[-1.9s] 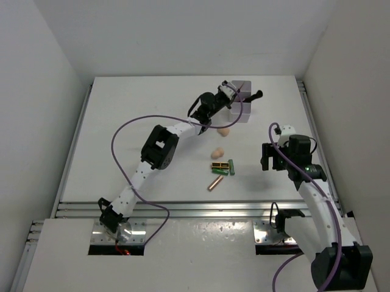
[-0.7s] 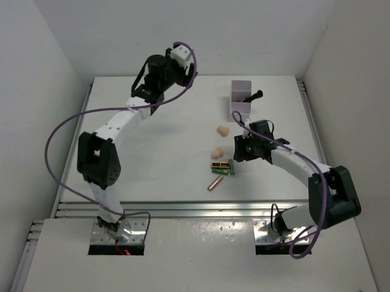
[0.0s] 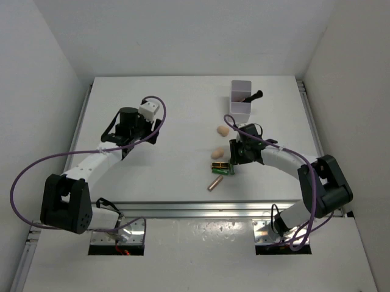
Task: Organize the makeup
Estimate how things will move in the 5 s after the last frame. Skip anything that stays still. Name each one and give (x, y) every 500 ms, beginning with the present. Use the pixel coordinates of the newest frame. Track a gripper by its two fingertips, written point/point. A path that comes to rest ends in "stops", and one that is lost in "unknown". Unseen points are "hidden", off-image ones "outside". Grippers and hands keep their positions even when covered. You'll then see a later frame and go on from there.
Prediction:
green tube: (232, 167) (233, 167) (237, 167) (239, 147) hidden hidden hidden hidden hidden hidden hidden
robot's left gripper: (144, 126)/(158, 132) (143, 137)/(157, 143) (142, 135)/(157, 141) (141, 136)/(156, 141) (144, 131)/(158, 136) (144, 131)/(158, 136) (144, 130)/(159, 135) (144, 130)/(159, 135) (143, 134)/(157, 140) (141, 149)/(155, 156) (143, 151)/(158, 158)
robot's right gripper: (231, 162)/(238, 161) (231, 166)/(237, 165) (234, 162)/(238, 161) (235, 144)/(238, 143) (238, 100)/(240, 100) (239, 91)/(242, 91) (239, 103)/(242, 103) (234, 108)/(244, 107) (219, 119)/(231, 110) (219, 160)/(227, 151) (216, 168)/(223, 157)

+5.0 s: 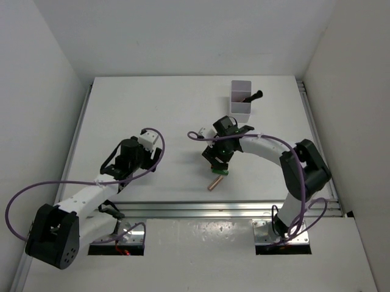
black and gold lipstick: (219, 165) (219, 165) (220, 165) (221, 144) (222, 118) (222, 97) hidden hidden hidden hidden (239, 113)
robot's left gripper: (142, 151)/(157, 158) (138, 151)/(153, 157) (137, 152)/(153, 158) (136, 151)/(152, 157) (137, 150)/(152, 157) (136, 151)/(152, 158) (135, 150)/(150, 156) (133, 150)/(149, 156) (133, 151)/(149, 156) (133, 147)/(149, 153) (134, 147)/(150, 153)
robot's right gripper: (215, 168)/(222, 157) (213, 166)/(218, 158) (213, 164)/(216, 158) (215, 166)/(217, 162) (206, 151)/(209, 148) (226, 89)/(231, 88) (246, 90)/(250, 91) (243, 100)/(247, 101) (240, 102)/(246, 103) (229, 104)/(245, 101) (218, 170)/(223, 161)

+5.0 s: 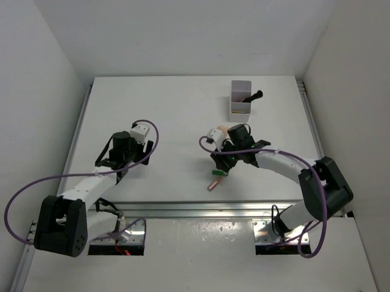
rose gold tube: (215, 183) (214, 179) (216, 173) (215, 173) (215, 175) (214, 177) (212, 180) (208, 186) (204, 194) (197, 207) (194, 216)
robot's left gripper: (134, 146)/(150, 153) (135, 147)/(151, 154) (135, 149)/(151, 156) (135, 149)/(151, 156) (135, 149)/(151, 156) (135, 149)/(151, 156) (135, 149)/(151, 156) (146, 153)/(156, 166) (180, 160)/(173, 178) (190, 172)/(177, 188) (189, 180)/(177, 193)
robot's right gripper: (217, 166)/(223, 158) (216, 178)/(220, 169) (214, 173)/(217, 166) (215, 170)/(219, 162) (218, 167)/(221, 162) (218, 172)/(221, 167) (222, 172)/(224, 169) (224, 159)/(226, 157) (237, 108)/(239, 106) (237, 111)/(244, 102) (235, 125)/(247, 112)

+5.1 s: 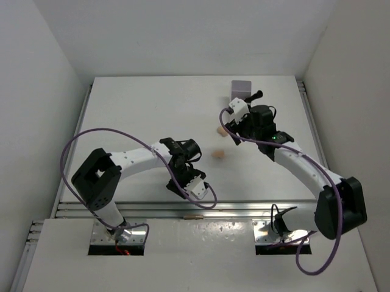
robot's left gripper: (192, 184)/(181, 196) (195, 206)/(174, 209) (205, 210)/(184, 210) (203, 217)/(181, 215) (202, 218)/(181, 216) (201, 219)/(182, 218) (202, 219)/(183, 219) (202, 218)/(183, 218) (213, 212)/(194, 216) (222, 190)/(205, 199) (231, 128)/(223, 146)
robot's right gripper: (231, 132)/(244, 122) (240, 164)/(257, 157) (246, 178)/(263, 170) (250, 184)/(267, 177) (252, 186)/(270, 179) (253, 187)/(271, 180) (254, 187)/(272, 179) (254, 186)/(272, 179) (254, 186)/(272, 178) (256, 178)/(276, 171) (239, 140)/(258, 134)

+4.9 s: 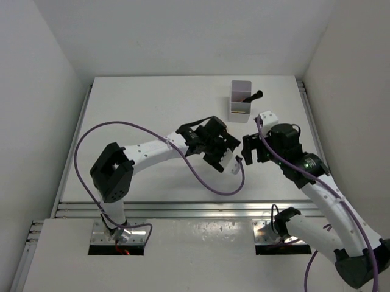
rose gold tube: hidden (226, 117) (227, 117) (226, 117) (237, 112) (246, 106) (241, 102) (238, 105) hidden hidden hidden
robot's left gripper: (231, 143)/(221, 159) (228, 110)/(225, 130) (228, 106)/(227, 127) (228, 109)/(226, 129) (215, 99)/(221, 121) (167, 116)/(181, 133) (159, 117)/(175, 132) (158, 119)/(174, 133) (158, 121)/(174, 135) (156, 126)/(172, 140) (156, 124)/(172, 139)
robot's right gripper: (243, 152)/(263, 144) (237, 121)/(252, 119) (227, 118)/(237, 116) (223, 118)/(225, 118) (237, 110)/(240, 110) (245, 105)/(247, 106) (239, 101)/(242, 101) (236, 106)/(242, 106) (233, 103)/(246, 102) (221, 122)/(233, 114) (219, 134)/(230, 124)

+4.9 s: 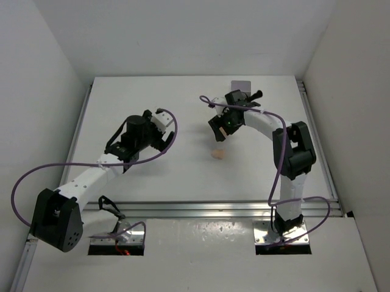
beige makeup sponge: (223, 131) hidden (218, 123) (237, 83) (243, 78) (241, 83) hidden hidden hidden hidden hidden
robot's left gripper: (156, 125)/(172, 139) (156, 125)/(172, 140) (157, 125)/(172, 140) (156, 127)/(172, 141) (156, 129)/(172, 143) (156, 129)/(171, 143) (155, 129)/(171, 143) (155, 129)/(171, 143) (156, 130)/(171, 144) (157, 132)/(172, 146) (156, 134)/(171, 147)
robot's right gripper: (218, 140)/(229, 130) (221, 135)/(228, 128) (221, 128)/(221, 128) (238, 78)/(239, 78) (245, 83)/(246, 83) (243, 86)/(244, 86) (240, 88)/(245, 85) (236, 87)/(247, 81) (233, 91)/(241, 86) (232, 101)/(233, 101) (240, 101)/(241, 101)

